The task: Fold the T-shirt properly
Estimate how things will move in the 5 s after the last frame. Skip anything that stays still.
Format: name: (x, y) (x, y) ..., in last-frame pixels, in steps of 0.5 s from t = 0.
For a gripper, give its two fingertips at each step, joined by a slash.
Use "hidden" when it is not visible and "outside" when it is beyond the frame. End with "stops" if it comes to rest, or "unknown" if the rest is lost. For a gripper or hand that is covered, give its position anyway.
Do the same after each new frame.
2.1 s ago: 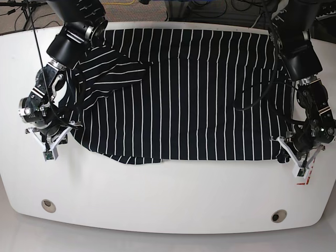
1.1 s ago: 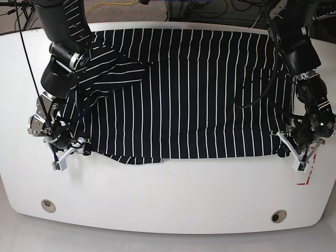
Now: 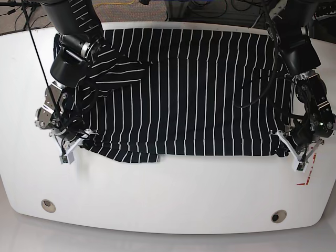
black striped T-shirt: (175, 93) (169, 99) (168, 95) (168, 85) (171, 78) (171, 75) stops
robot's left gripper: (284, 151)/(283, 150) (284, 162)/(283, 162) (283, 146)/(282, 146) (290, 118)/(289, 117) (293, 101)/(292, 101) (295, 97)/(290, 94) (305, 108)/(290, 101) (310, 118)/(296, 110) (310, 117)/(295, 110) (309, 118)/(294, 110) (310, 121)/(295, 113)
robot's right gripper: (86, 147)/(85, 147) (67, 151)/(66, 151) (71, 138)/(70, 139) (71, 116)/(70, 116) (75, 96)/(74, 96) (80, 89)/(70, 92) (97, 108)/(68, 116) (129, 128)/(102, 135) (142, 126)/(120, 133) (128, 133)/(127, 134) (125, 137)/(124, 137)

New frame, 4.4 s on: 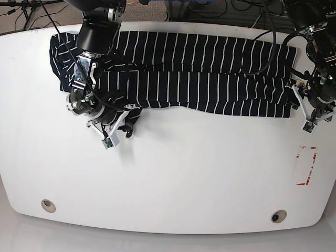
robot's right gripper: (129, 130)/(129, 130) (121, 139)/(121, 139) (136, 116)/(135, 116) (140, 90)/(139, 91) (152, 69)/(138, 79) (133, 91)/(115, 102) (130, 111)/(111, 123) (126, 97)/(108, 110) (118, 90)/(111, 95) (110, 97)/(110, 98) (98, 75)/(97, 75)

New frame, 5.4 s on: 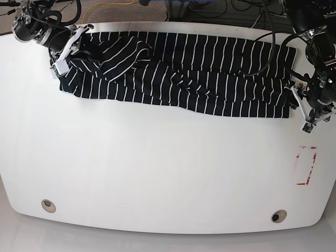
black striped T-shirt: (172, 71) (171, 71) (170, 70) (170, 69) (170, 69) (168, 77) (166, 85) stops
robot's left gripper: (308, 116)/(293, 109) (308, 116)/(293, 109) (308, 116)/(293, 109) (285, 111)/(271, 105) (279, 87)/(270, 83) (283, 94)/(275, 90) (287, 102)/(279, 98) (303, 113)/(286, 107) (292, 103)/(276, 98) (282, 103)/(273, 100) (281, 104)/(278, 103)
robot's right gripper: (100, 60)/(99, 60) (91, 53)/(91, 53) (96, 52)/(77, 60) (91, 68)/(85, 70) (91, 62)/(89, 63) (88, 79)/(86, 80) (84, 82)/(82, 82) stops

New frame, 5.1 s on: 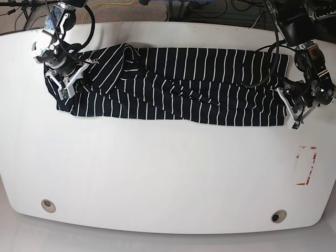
black striped T-shirt: (166, 85) (167, 85) (168, 82) (169, 78) (168, 76) (167, 76) (167, 76) (170, 81) (171, 82) (170, 81) (169, 79)
robot's left gripper: (281, 105)/(279, 105) (285, 106)/(284, 105) (289, 97)/(287, 96) (297, 83)/(295, 82) (299, 80)/(286, 72) (289, 93)/(275, 83) (265, 94)/(252, 84) (265, 93)/(252, 86) (262, 100)/(250, 92) (267, 103)/(254, 92) (289, 114)/(274, 105)
robot's right gripper: (87, 82)/(85, 83) (87, 82)/(85, 83) (87, 82)/(85, 83) (87, 83)/(86, 83) (87, 83)/(86, 83) (81, 91)/(79, 92) (91, 87)/(89, 88) (90, 82)/(89, 82) (93, 79)/(91, 79) (88, 81)/(86, 81) (84, 86)/(82, 86)

